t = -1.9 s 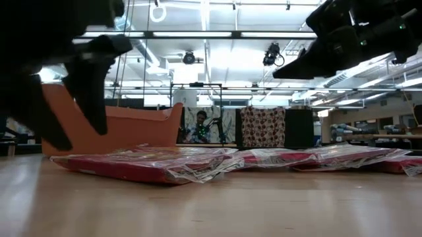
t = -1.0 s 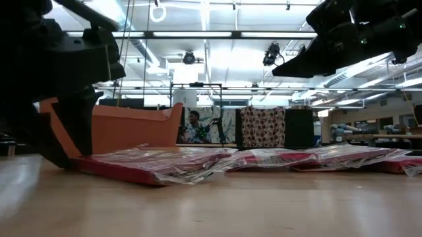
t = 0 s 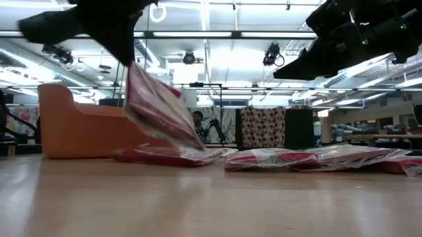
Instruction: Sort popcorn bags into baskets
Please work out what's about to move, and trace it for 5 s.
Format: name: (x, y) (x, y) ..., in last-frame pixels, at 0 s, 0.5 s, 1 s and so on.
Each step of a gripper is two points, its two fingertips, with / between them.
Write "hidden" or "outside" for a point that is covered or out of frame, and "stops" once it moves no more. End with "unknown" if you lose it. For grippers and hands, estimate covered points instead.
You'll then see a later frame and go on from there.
red popcorn bag: (161, 109) (175, 61) (145, 80) (116, 100) hidden hidden hidden hidden hidden hidden hidden
red popcorn bag: (171, 156) (171, 156) (171, 156) (171, 156) (171, 156) (171, 156) (171, 156) (172, 156) (170, 156) (178, 135) (157, 120)
robot's left gripper: (133, 69)/(132, 69) (137, 45)/(137, 45) (130, 54)/(130, 54) (88, 91)/(88, 91) (79, 93)/(80, 94) (140, 96)/(140, 96) (155, 120)/(147, 125) (144, 152)/(128, 166) (138, 157)/(134, 160) (146, 131)/(146, 131) (143, 73)/(143, 73)
robot's right gripper: (277, 73)/(274, 75) (278, 81)/(275, 83) (278, 85)/(275, 87) (281, 83)/(277, 85) stops

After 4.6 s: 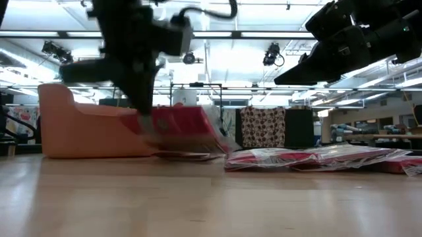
red popcorn bag: (180, 130) (152, 118) (124, 105) hidden hidden hidden hidden hidden hidden hidden hidden
red popcorn bag: (189, 155) (189, 155) (189, 155) (189, 155) (189, 155) (189, 155) (188, 155) (186, 155) (185, 154) (185, 152) (187, 138)
robot's left gripper: (149, 117)/(149, 117) (141, 69)/(141, 69) (116, 54)/(116, 54) (90, 95)/(91, 95) (125, 97)/(126, 98) (176, 117)/(176, 120) (200, 139)/(201, 147) (212, 150)/(220, 161) (183, 160)/(185, 172) (162, 168)/(163, 170) (175, 142)/(175, 142)

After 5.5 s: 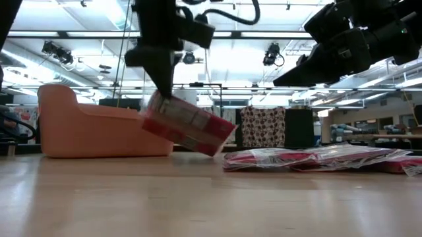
red popcorn bag: (188, 124) (157, 103) (130, 88) (117, 98) (118, 109) (118, 121) (119, 125) stops
red popcorn bag: (269, 159) (269, 159) (269, 159) (269, 159) (269, 159) (269, 159) (252, 159) (178, 161) (162, 159) (171, 157) (173, 142)
robot's left gripper: (169, 99)/(169, 99) (141, 49)/(141, 49) (112, 65)/(112, 65) (106, 69)/(106, 70) (104, 93)/(104, 94) (188, 94)/(190, 94) (256, 148)/(263, 152) (195, 134)/(193, 139) (194, 136)/(202, 147) (168, 169)/(169, 179) (160, 147)/(160, 147)

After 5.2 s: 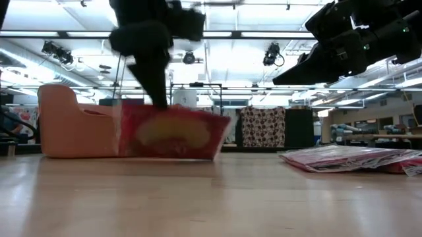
red popcorn bag: (172, 132) (155, 127) (138, 123) (121, 118) stops
red popcorn bag: (345, 159) (345, 159) (345, 159) (345, 159) (345, 159) (336, 158) (301, 138) (252, 88) (202, 44) (159, 45) (125, 84)
red popcorn bag: (392, 164) (392, 164) (392, 164) (392, 164) (392, 164) (384, 163) (371, 163) stops
robot's left gripper: (164, 114)/(164, 114) (129, 48)/(129, 48) (100, 83)/(100, 84) (144, 75)/(146, 80) (169, 86)/(168, 91) (166, 85)/(165, 89) (167, 69)/(165, 71) (175, 61)/(174, 63) (142, 30)/(141, 34) outside outside
robot's right gripper: (277, 81)/(273, 82) (276, 80)/(273, 81) (279, 81)/(275, 82) (306, 114)/(300, 112) (378, 144)/(349, 135) (366, 161)/(338, 148) (335, 145)/(333, 144) (279, 74)/(279, 74) (223, 36)/(223, 36) (173, 36)/(173, 36) (137, 79)/(138, 78)

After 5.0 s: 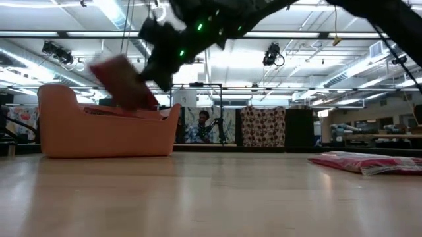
red popcorn bag: (125, 84) (127, 112) stops
red popcorn bag: (371, 163) (371, 163) (371, 163) (369, 163) (367, 163) (360, 158) (329, 135) (281, 104) (210, 61) (155, 48) (123, 68)
robot's left gripper: outside outside outside (131, 6)/outside (135, 14)/(137, 9) (135, 14)/(136, 7) (138, 23)/(137, 14) (141, 30)/(138, 24) (139, 27)/(136, 20) outside outside
robot's right gripper: (137, 79)/(138, 78) (169, 78)/(168, 75) (301, 106)/(287, 105) outside/(395, 127) (416, 166)/(383, 154) (404, 171)/(393, 167) (376, 150)/(375, 149) (295, 82)/(295, 82) (227, 45)/(227, 45) (176, 43)/(176, 43) (148, 65)/(148, 65)

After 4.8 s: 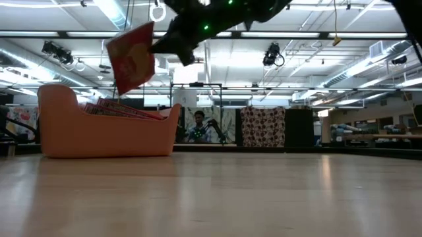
red popcorn bag: (127, 112) (127, 113) (127, 115) (126, 117) (126, 119) (127, 120) stops
red popcorn bag: (131, 58) (111, 83) (112, 92) (114, 100) (116, 108) (119, 112) (124, 114) stops
robot's left gripper: outside outside outside (108, 39)/(108, 31) (94, 98)/(103, 98) (100, 114)/(109, 111) (122, 117)/(117, 118) (130, 94)/(127, 97) (150, 60)/(146, 55) (138, 33)/(132, 26) (118, 42)/(111, 35)
robot's right gripper: (152, 49)/(152, 49) (136, 82)/(137, 81) (141, 77)/(143, 78) (206, 101)/(205, 101) (240, 68)/(238, 69) (264, 61)/(262, 61) (273, 57)/(270, 57) (269, 63)/(266, 66) (285, 48)/(283, 53) (303, 65)/(301, 69) (313, 72)/(311, 76)

